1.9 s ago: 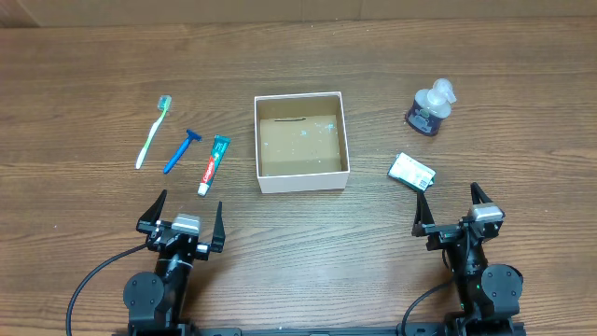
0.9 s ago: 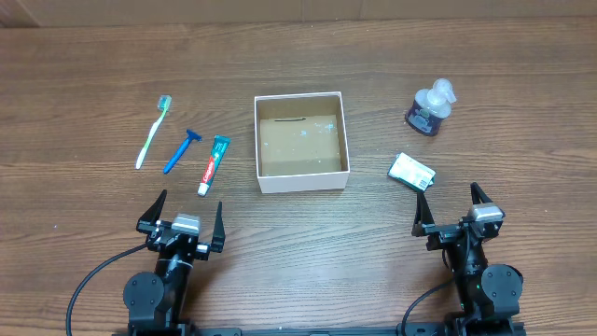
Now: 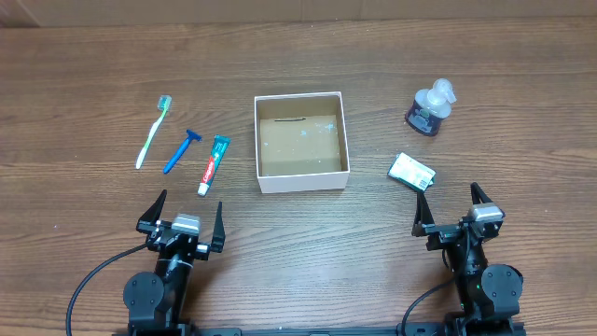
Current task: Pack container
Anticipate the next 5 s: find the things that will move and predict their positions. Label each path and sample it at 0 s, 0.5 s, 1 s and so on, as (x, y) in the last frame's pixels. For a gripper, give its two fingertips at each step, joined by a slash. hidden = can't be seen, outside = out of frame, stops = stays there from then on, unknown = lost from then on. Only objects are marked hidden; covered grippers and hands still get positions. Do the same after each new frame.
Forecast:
dark soap pump bottle: (430, 108) (430, 108) (430, 108) (430, 108) (430, 108) (430, 108) (427, 108) (428, 106) (429, 99) (389, 89) (323, 103)
robot's right gripper: (420, 191)/(469, 185) (409, 196)/(455, 185) (421, 154)/(475, 142) (428, 72)/(482, 69) (424, 92)/(468, 89) (413, 113)/(448, 110) (414, 109)/(445, 102) (430, 95)/(442, 92) (430, 85)/(445, 82) (408, 63)/(422, 61) (297, 102)/(310, 94)

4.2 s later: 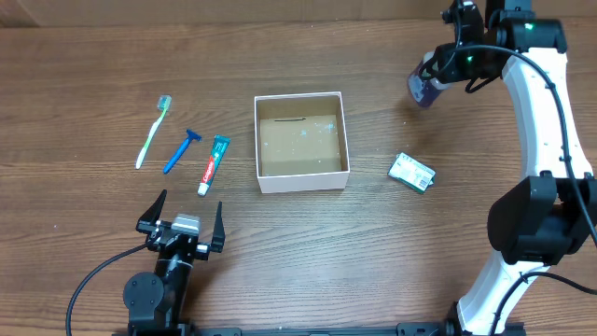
dark soap pump bottle: (429, 80) (363, 94) (296, 108) (276, 113) (283, 114) (278, 121) (275, 123) (273, 123) stops
robot's right gripper: (431, 69)/(446, 66) (357, 76)/(370, 71) (275, 108)/(289, 100) (280, 102)/(295, 97) (280, 98)/(296, 96) (277, 111)/(292, 108) (273, 110)/(289, 108) (270, 111)/(289, 108) (264, 114)/(290, 109) (259, 103)/(288, 98) (263, 81)/(295, 77)

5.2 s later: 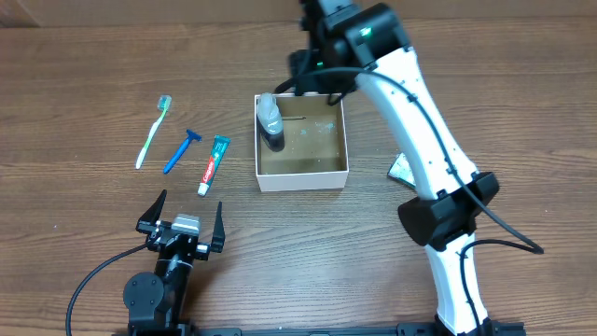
dark soap pump bottle: (271, 123) (271, 123) (266, 125) (262, 127) stops
robot's right gripper: (301, 86)/(332, 85) (300, 119)/(311, 118) (285, 118)/(296, 118) (278, 127)/(289, 127) (281, 114)/(294, 114) (270, 121)/(283, 119) (307, 149)/(322, 146) (319, 160)/(333, 158) (319, 152)/(329, 154) (322, 147)/(332, 150) (318, 131)/(328, 131)

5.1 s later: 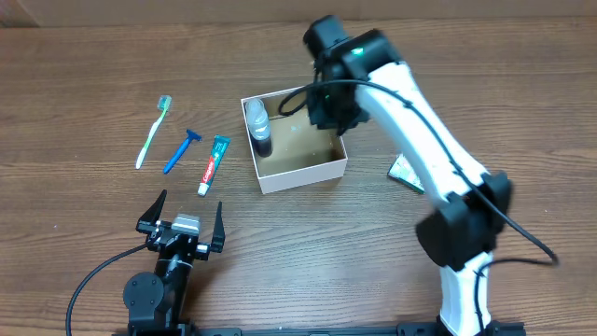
green and white soap packet: (411, 173) (411, 173) (411, 173) (411, 173) (411, 173) (411, 173) (411, 173) (411, 173) (412, 173) (412, 168) (385, 133)
robot's right gripper: (325, 123)/(337, 123) (362, 134)/(373, 134) (359, 155)/(369, 155) (338, 165)/(349, 164) (383, 142)/(422, 152) (390, 167)/(429, 182) (391, 167)/(428, 186) (394, 169)/(426, 185) (396, 169)/(427, 185) (402, 171)/(435, 186) (394, 125)/(432, 136)

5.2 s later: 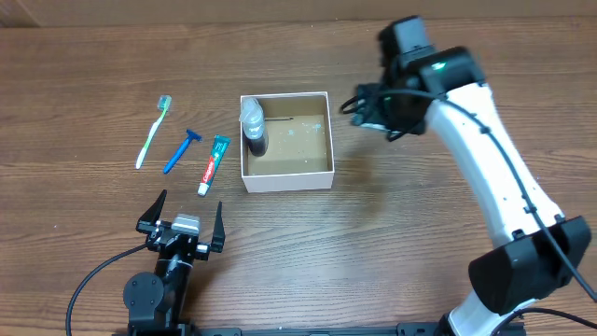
robot's right gripper: (352, 118)/(393, 124) (280, 106)/(320, 104) (278, 121)/(315, 119) (284, 122)/(320, 119) (283, 125)/(318, 122) (283, 125)/(318, 122) (283, 125)/(318, 122) (282, 125)/(320, 121) stops

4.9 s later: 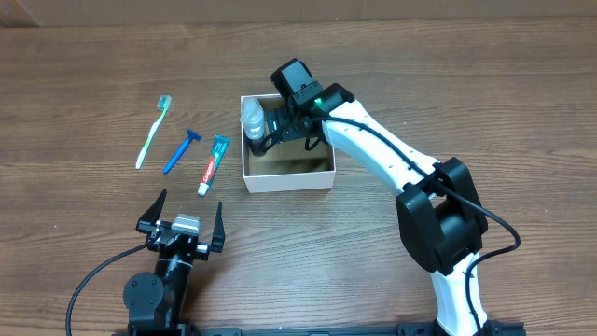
robot's left gripper: (167, 192)/(218, 203) (167, 192)/(218, 203) (167, 192)/(218, 203) (167, 192)/(218, 203) (165, 192)/(217, 202) (165, 192)/(217, 202) (157, 204)/(205, 202) (117, 183)/(186, 189) (138, 153)/(195, 155) (175, 161)/(214, 161) (195, 182)/(228, 182)
robot's right gripper: (279, 128)/(318, 120) (275, 119)/(315, 111) (333, 66)/(386, 75) (476, 95)/(530, 125) (530, 202)/(566, 253) (528, 207)/(560, 258) stops

